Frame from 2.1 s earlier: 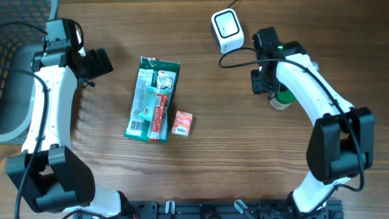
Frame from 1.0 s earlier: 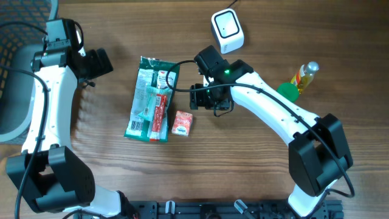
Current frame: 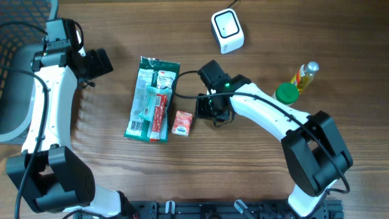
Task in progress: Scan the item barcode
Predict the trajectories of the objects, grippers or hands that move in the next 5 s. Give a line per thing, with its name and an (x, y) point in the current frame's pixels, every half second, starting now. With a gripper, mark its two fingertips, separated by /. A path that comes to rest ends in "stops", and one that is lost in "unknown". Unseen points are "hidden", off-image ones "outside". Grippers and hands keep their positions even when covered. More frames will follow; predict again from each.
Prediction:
small red tissue pack: (182, 123) (182, 123) (182, 123) (182, 123) (184, 121) (187, 117) (187, 117) (187, 117) (194, 110) (202, 104) (209, 97)
robot's right gripper: (196, 114)/(207, 116) (182, 125)/(191, 126) (182, 123)/(190, 124) (185, 124)/(187, 124) (188, 119)/(193, 120) (184, 117)/(199, 117) (187, 120)/(200, 120) (189, 117)/(196, 118) (190, 116)/(193, 117) (200, 109)/(201, 109) (214, 94)/(214, 95)

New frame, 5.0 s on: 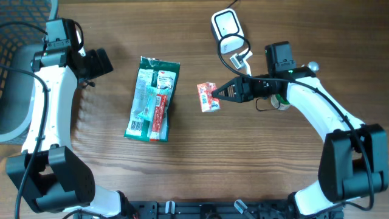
small red tissue pack: (208, 97) (213, 99) (213, 100) (221, 98) (236, 51) (234, 27) hidden hidden (243, 79) (244, 105) (248, 110)
robot's right gripper: (213, 95)/(213, 95) (218, 95)/(218, 95) (219, 96)/(219, 96) (228, 103)/(228, 103) (247, 42)/(248, 42) (240, 25)/(241, 25) (236, 18)/(236, 18) (232, 16)/(233, 16) (247, 59)/(248, 58) (248, 107)/(248, 107) (247, 106)/(248, 106)

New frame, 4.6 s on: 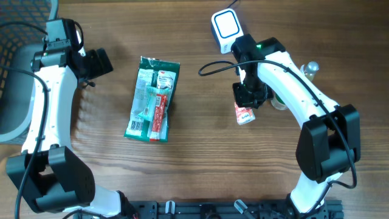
small red tissue pack: (244, 112) (249, 109) (253, 107) hidden (253, 107) (253, 107) (253, 107) (253, 107) (253, 107) (253, 107) hidden
red stick sachet: (158, 117) (158, 117) (158, 117) (158, 117) (158, 117) (158, 117) (158, 118) (156, 119) (175, 134) (195, 135) (201, 131)
robot's right gripper: (248, 107)/(248, 107) (247, 106)/(248, 106) (242, 99)/(256, 99) (180, 110)/(190, 107) (155, 132)/(161, 130) (154, 133)/(159, 131) (155, 135)/(161, 134) (155, 136)/(156, 136) (194, 144)/(194, 143) (216, 139)/(216, 139) (219, 136)/(219, 134)

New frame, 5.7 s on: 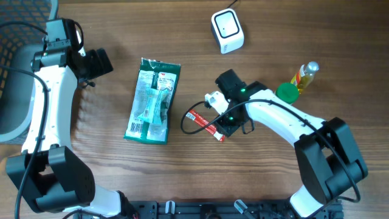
red stick sachet: (205, 125) (207, 123) (208, 118) (209, 110) (209, 108) (210, 99) (211, 64) (220, 34) (230, 18) (243, 22) (244, 27)
robot's right gripper: (218, 132)/(226, 124) (217, 135)/(223, 130) (221, 126)/(221, 125) (221, 121)/(221, 121) (221, 122)/(222, 121) (222, 118)/(223, 118) (223, 81)/(224, 80) (240, 48)/(241, 47) (247, 33)/(247, 32) (254, 31)/(254, 31) (254, 36)/(254, 35)

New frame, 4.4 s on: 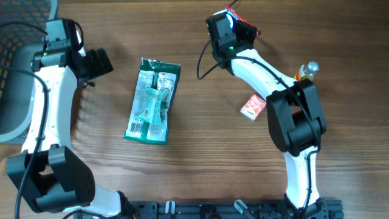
red stick sachet: (243, 21) (244, 27) hidden (246, 90) (252, 103) stops
robot's right gripper: (254, 30)/(254, 29) (254, 36)/(255, 35) (251, 48)/(251, 47) (241, 103)/(241, 103) (247, 111)/(256, 110) (204, 103)/(217, 103) (163, 101)/(177, 97) (164, 96)/(180, 92) (163, 103)/(179, 98) stops

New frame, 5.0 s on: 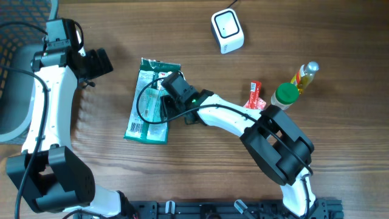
light teal packet: (154, 106) (154, 106) (154, 106) (154, 106) (154, 106) (156, 104) (163, 101) (181, 110) (182, 112) (185, 111) (187, 109)
robot's right gripper: (163, 104)/(179, 100) (164, 104)/(179, 100) (167, 96)/(179, 94) (159, 103)/(169, 101) (152, 106)/(160, 105) (155, 110)/(158, 109) (158, 106)/(159, 106) (182, 116)/(184, 116) (181, 119)/(182, 119) (181, 121)/(182, 121) (182, 117)/(184, 117)

